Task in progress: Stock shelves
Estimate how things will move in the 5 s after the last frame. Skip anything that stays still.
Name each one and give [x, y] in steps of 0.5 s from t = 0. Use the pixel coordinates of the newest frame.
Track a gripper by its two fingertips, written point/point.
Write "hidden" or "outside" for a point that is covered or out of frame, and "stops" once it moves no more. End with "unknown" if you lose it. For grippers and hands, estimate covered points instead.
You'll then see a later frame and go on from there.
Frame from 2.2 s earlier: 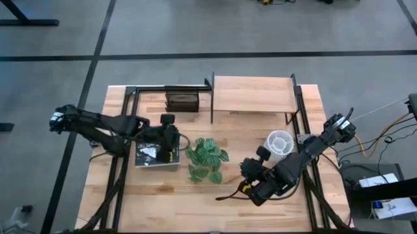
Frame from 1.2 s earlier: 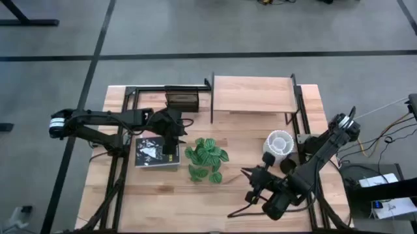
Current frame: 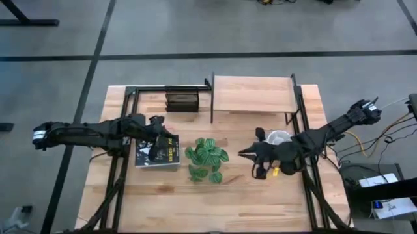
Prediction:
left gripper: [177, 137]/[176, 138] [175, 138]/[173, 139] [171, 137]/[171, 138] [168, 135]/[167, 137] [164, 133]/[164, 135] [166, 134]/[165, 135] [168, 137]/[167, 138] stops
right gripper: [238, 152]/[238, 155] [247, 152]/[248, 155] [253, 144]/[253, 146] [255, 139]/[256, 141] [256, 136]/[256, 139] [259, 135]/[259, 137] [259, 134]/[260, 136] [259, 134]/[260, 136] [259, 132]/[259, 135] [258, 123]/[258, 124] [259, 124]/[259, 126]

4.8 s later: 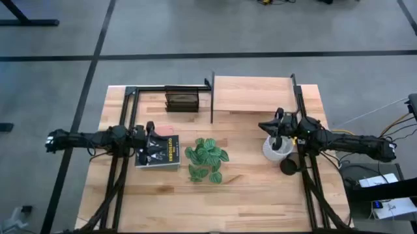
right gripper: [258, 124]/[258, 125] [259, 125]/[259, 127] [263, 127]/[263, 128] [262, 133]/[263, 135] [262, 130]/[263, 132] [262, 131]/[263, 133] [262, 133]/[263, 136] stops

